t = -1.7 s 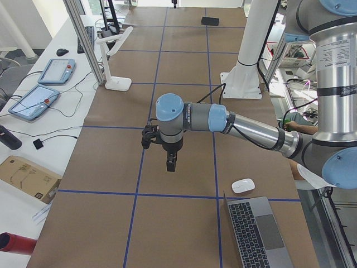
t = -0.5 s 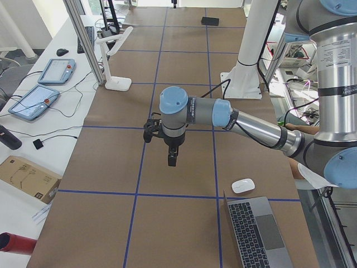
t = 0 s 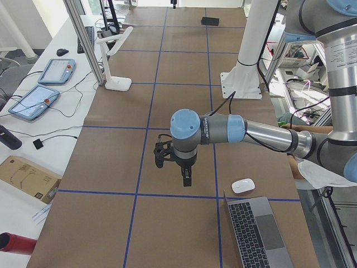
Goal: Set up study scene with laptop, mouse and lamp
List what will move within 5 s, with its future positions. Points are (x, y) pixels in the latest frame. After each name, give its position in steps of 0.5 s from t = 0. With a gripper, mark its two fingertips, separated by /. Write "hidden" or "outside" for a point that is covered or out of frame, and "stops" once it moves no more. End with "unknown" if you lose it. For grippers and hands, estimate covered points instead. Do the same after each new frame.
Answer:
grey laptop: (254, 234) (254, 234) (254, 234) (254, 234) (254, 234) (254, 234) (254, 234) (254, 234) (248, 236) (238, 239) (228, 239)
robot's left gripper: (187, 183)/(185, 163) (205, 206)/(195, 185) (232, 218)/(212, 201) (247, 226)/(224, 214) (243, 234)/(219, 225) (244, 235)/(220, 229) (247, 232)/(224, 227) (247, 232)/(225, 227) (245, 232)/(227, 228) (231, 228)/(229, 228) (212, 221)/(210, 221)

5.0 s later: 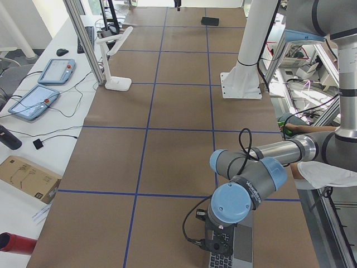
grey laptop: (230, 241) (191, 204) (157, 167) (163, 136) (170, 105) (170, 86) (164, 82) (160, 85) (157, 88) (156, 91) (156, 92)
robot's left gripper: (213, 222)/(212, 221) (173, 196)/(172, 196) (144, 134)/(143, 133) (155, 82)/(154, 82) (164, 61)/(163, 61) (160, 57)/(159, 56) (152, 55)/(151, 55) (147, 57)/(146, 57) (144, 63)/(143, 63) (144, 67)/(143, 67) (144, 70)/(140, 69)

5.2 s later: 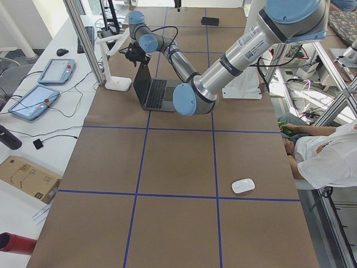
robot's left gripper: (143, 69)/(138, 67) (158, 74)/(145, 67) (173, 100)/(165, 87) (175, 122)/(175, 107) (173, 124)/(174, 109) (172, 122)/(174, 107) (173, 120)/(173, 104) (173, 119)/(173, 104) (173, 119)/(173, 103) (173, 117)/(174, 101) (174, 116)/(174, 100)
robot's right gripper: (178, 14)/(176, 11) (182, 15)/(179, 11) (190, 14)/(187, 11) (196, 16)/(191, 15) (196, 14)/(191, 15) (199, 14)/(194, 16) (203, 14)/(199, 17) (203, 15)/(199, 18) (203, 16)/(198, 19) (205, 17)/(200, 20) (207, 17)/(202, 20)

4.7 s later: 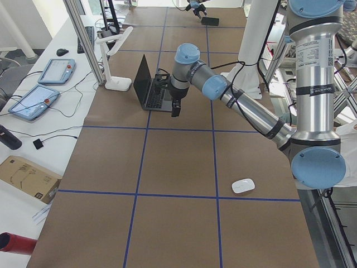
black mouse pad: (210, 21) (210, 21) (210, 22) (211, 22) (211, 22) (211, 22) (211, 22) (212, 22) (212, 22) (209, 23) (203, 23)

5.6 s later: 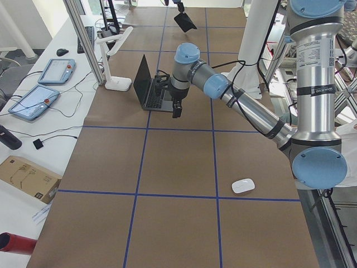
black mouse pad: (185, 22) (180, 36) (174, 48) (170, 55) (170, 57) (170, 59) (170, 60) (170, 61) stops
robot's right gripper: (185, 19)/(185, 19) (177, 36)/(177, 36) (169, 47)/(169, 47) (163, 54)/(163, 54) (161, 55)/(161, 56) (163, 57)/(163, 57) (163, 57)/(163, 58) (161, 55)/(161, 59) (158, 53)/(158, 58) (158, 49)/(159, 53) (168, 38)/(170, 40)

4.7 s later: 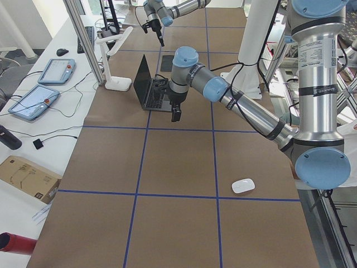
robot's left gripper: (173, 121)/(172, 105) (174, 122)/(172, 106) (176, 123)/(174, 108) (180, 132)/(180, 117) (193, 153)/(194, 137) (212, 175)/(209, 158) (222, 189)/(217, 170) (225, 198)/(218, 179) (222, 195)/(215, 177) (219, 193)/(214, 176) (228, 193)/(220, 176)
robot's right gripper: (163, 44)/(164, 48) (171, 35)/(174, 36) (176, 29)/(178, 27) (174, 21)/(173, 18) (171, 15)/(168, 12) stops

